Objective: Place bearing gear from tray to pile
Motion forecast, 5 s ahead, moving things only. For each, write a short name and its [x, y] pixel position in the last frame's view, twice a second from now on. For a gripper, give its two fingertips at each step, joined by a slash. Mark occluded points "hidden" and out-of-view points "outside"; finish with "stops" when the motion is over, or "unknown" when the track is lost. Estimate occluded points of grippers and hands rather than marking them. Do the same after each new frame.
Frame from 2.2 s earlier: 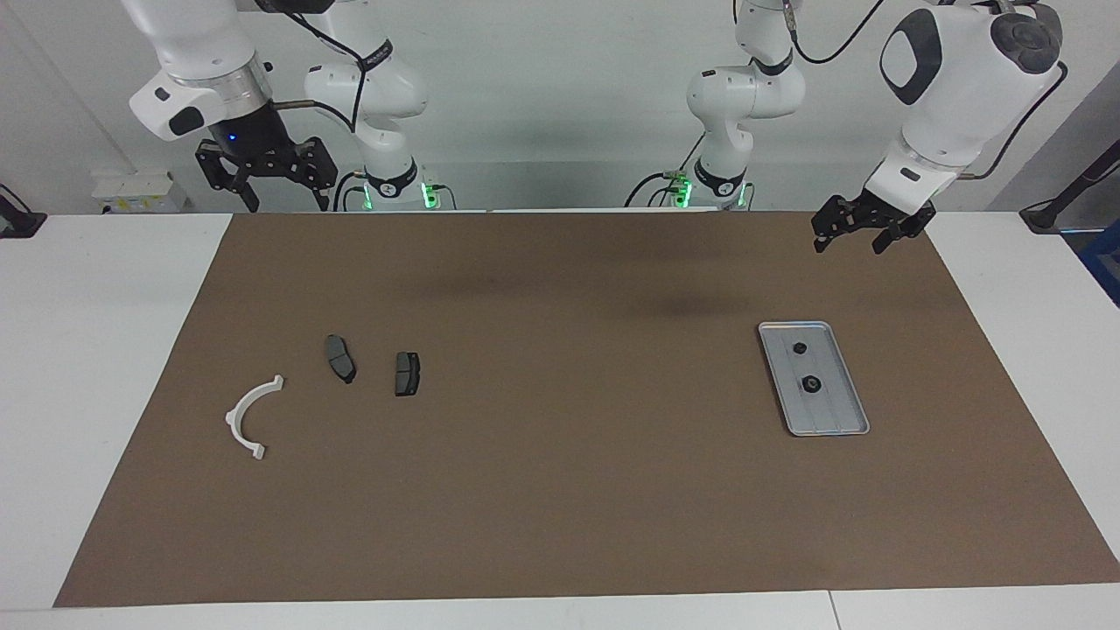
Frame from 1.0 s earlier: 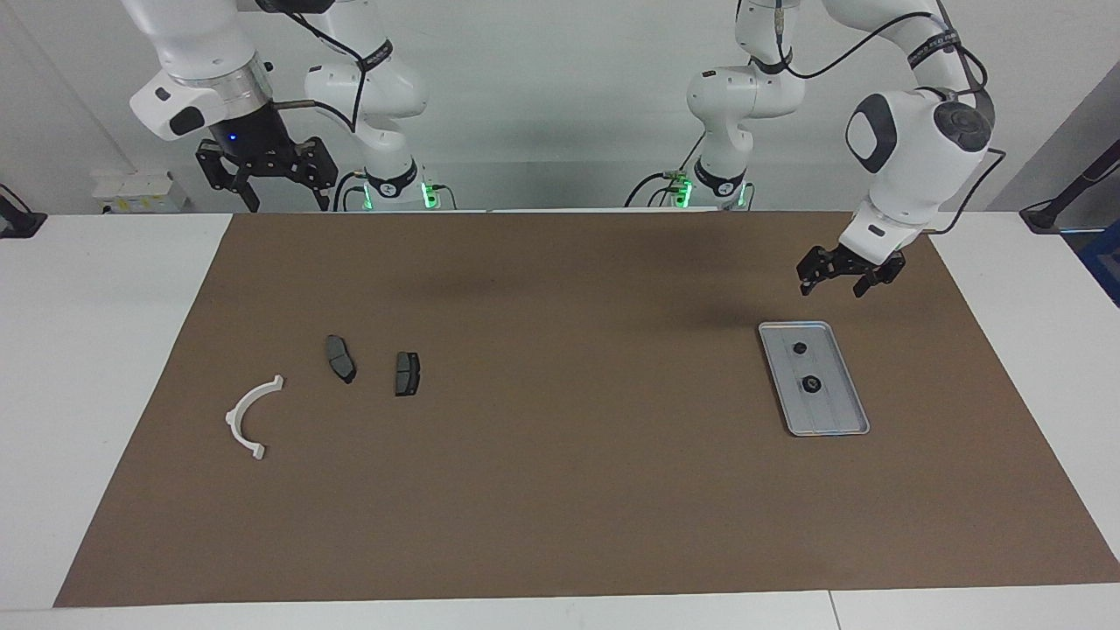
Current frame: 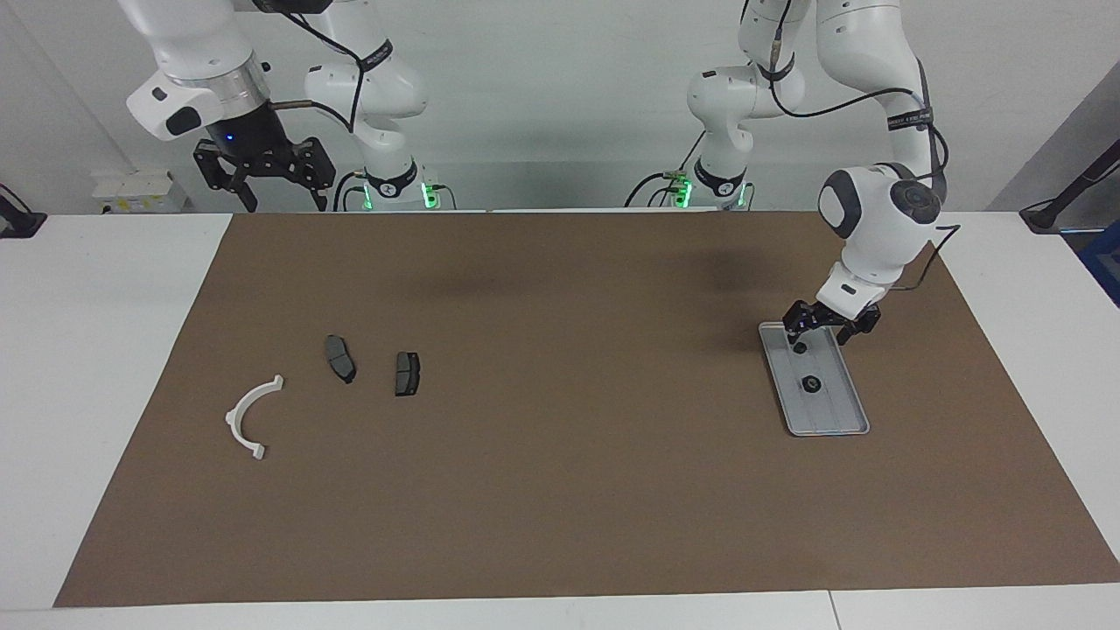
small black bearing gear: [800, 347] [800, 347] [800, 347] [800, 347] [800, 347] [800, 347] [800, 347] [785, 340] [759, 333] [611, 348] [610, 372]
robot's left gripper: [794, 342]/[839, 342] [788, 346]/[833, 346] [785, 344]/[828, 344] [784, 344]/[825, 344] [785, 344]/[821, 344] [786, 346]/[818, 346] [787, 349]/[814, 350] [796, 352]/[807, 352] [756, 337]/[768, 335] [608, 350]/[619, 347] [609, 383]/[619, 380]
robot's right gripper: [255, 207]/[320, 206] [257, 209]/[322, 208] [283, 268]/[343, 266] [346, 323]/[402, 321] [357, 343]/[410, 340] stops

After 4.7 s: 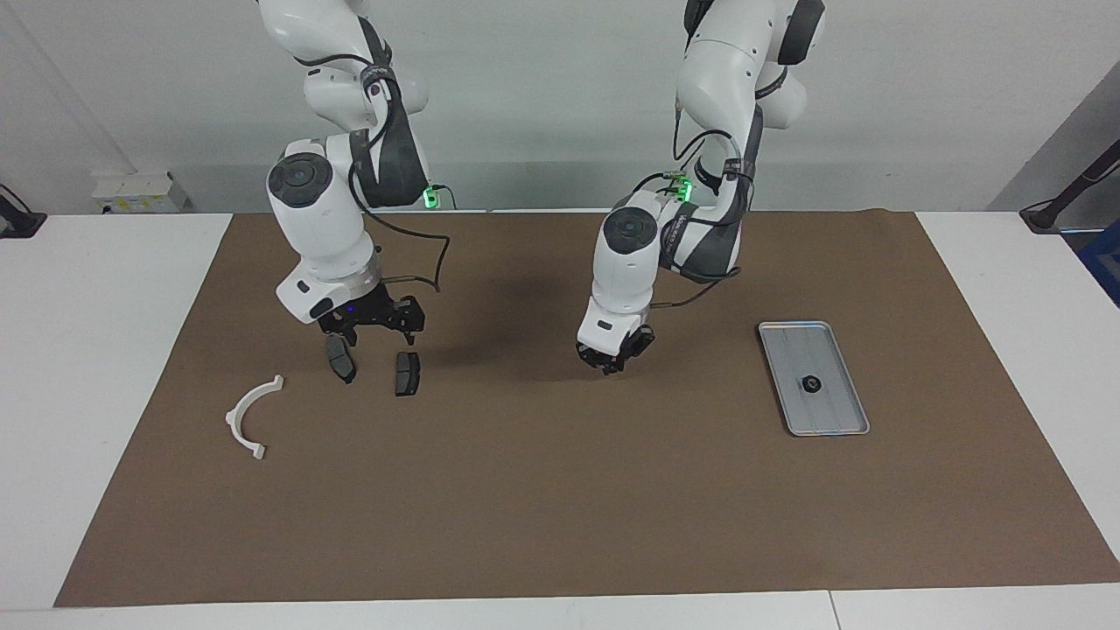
larger black bearing gear: [810, 383] [810, 383] [810, 383] [810, 383] [810, 383] [810, 383] [810, 383] [810, 383] [810, 383] [824, 382] [831, 372]
robot's left gripper: [605, 373]/[617, 369] [607, 383]/[618, 380] [606, 384]/[617, 381] [630, 378]/[674, 365] [800, 356]/[849, 348] [803, 387]/[850, 381] [799, 392]/[844, 387] [792, 386]/[835, 381] [801, 385]/[820, 383] [814, 384]/[831, 382] [827, 368]/[845, 366]
robot's right gripper: [356, 342]/[409, 341] [355, 342]/[408, 341] [354, 342]/[407, 342] [353, 343]/[406, 342] [355, 342]/[408, 341] [415, 334]/[465, 339] [518, 322]/[564, 333] [566, 330]/[611, 348] [579, 358]/[622, 378] [590, 373]/[632, 392] [596, 377]/[628, 391]

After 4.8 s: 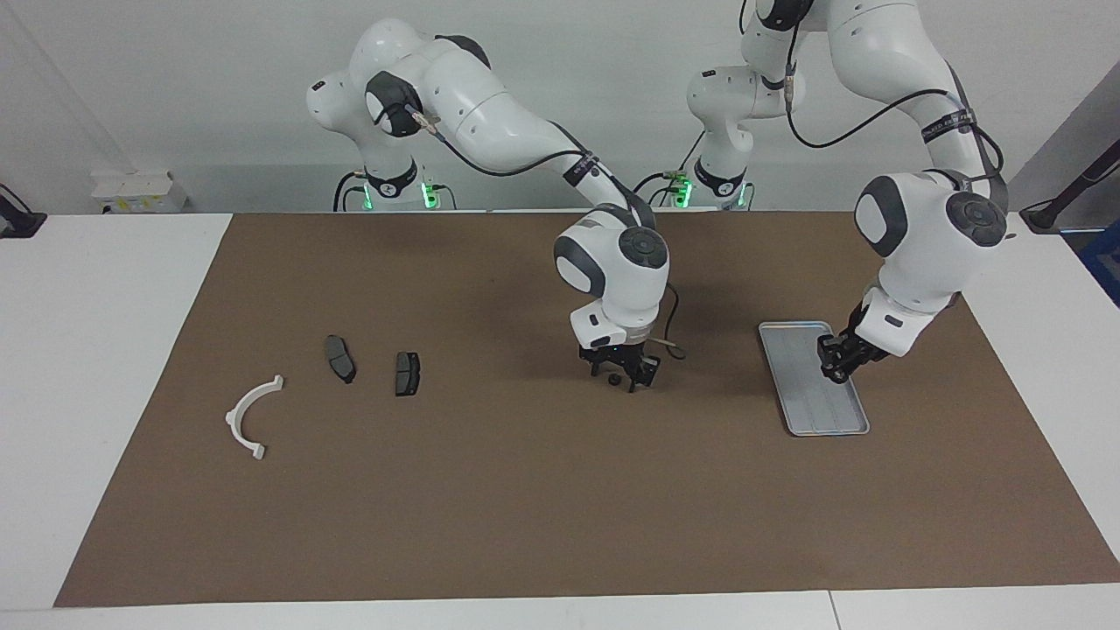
small black bearing gear: [613, 378] [614, 381] [597, 390] [434, 419] [344, 447] stops
larger black bearing gear: [837, 374] [820, 368] [816, 367] [698, 349] [609, 346] [605, 364] [604, 373] stops
robot's left gripper: [828, 373]/[846, 371] [815, 367]/[832, 364] [807, 367]/[825, 364] [714, 361]/[731, 355] [601, 348]/[617, 343] [596, 377]/[612, 372] [593, 376]/[611, 371] [614, 354]/[660, 338] [810, 302]/[863, 289] [872, 253]/[928, 244] [861, 255]/[918, 248]
robot's right gripper: [596, 375]/[631, 390] [604, 382]/[619, 389] [582, 391]/[593, 396] [396, 416]/[410, 417] [335, 449]/[349, 449] [341, 451]/[354, 451] [331, 440]/[375, 439] [377, 377]/[433, 381] [519, 332]/[566, 349] [570, 355]/[612, 375] [580, 361]/[621, 382]

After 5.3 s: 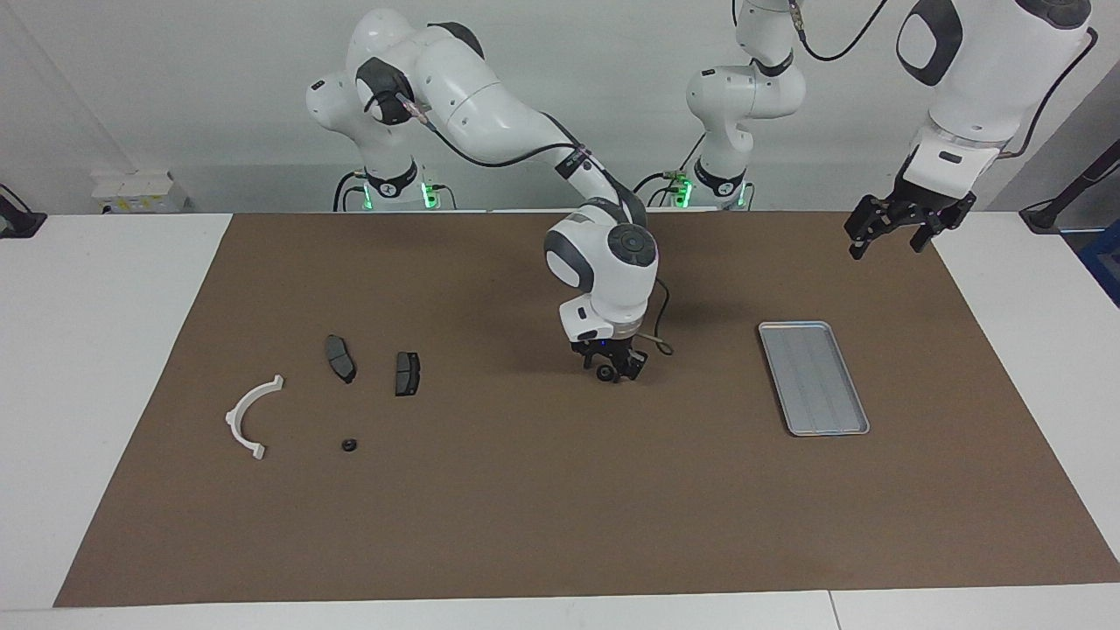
larger black bearing gear: [604, 373] [570, 380] [458, 399] [390, 418] [390, 432] stops
robot's left gripper: [860, 254]/[916, 247] [852, 249]/[908, 241] [843, 243]/[897, 237] [840, 242]/[895, 237] [839, 242]/[894, 236] [839, 242]/[894, 236] [839, 242]/[894, 236] [837, 242]/[892, 236] [836, 241]/[890, 237] [836, 243]/[890, 237] [823, 245]/[878, 240]
robot's right gripper: [588, 367]/[616, 381] [590, 374]/[605, 381] [421, 395]/[442, 399] [381, 429]/[400, 431] [379, 437]/[397, 438] [370, 434]/[407, 436] [360, 430]/[412, 433] [356, 428]/[409, 431] [318, 368]/[375, 369] [295, 225]/[358, 225] [298, 207]/[360, 207]

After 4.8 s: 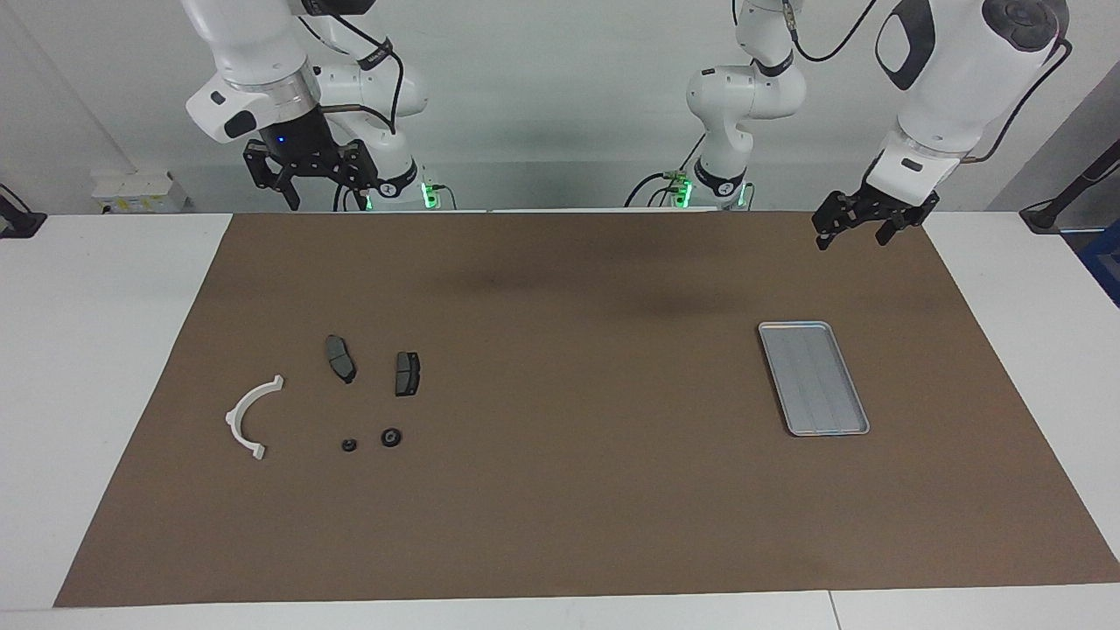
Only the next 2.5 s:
robot's right gripper: [298, 205]/[360, 206] [295, 208]/[357, 208] [295, 208]/[357, 208] [290, 208]/[352, 209] [278, 208]/[340, 211] [275, 208]/[337, 211]

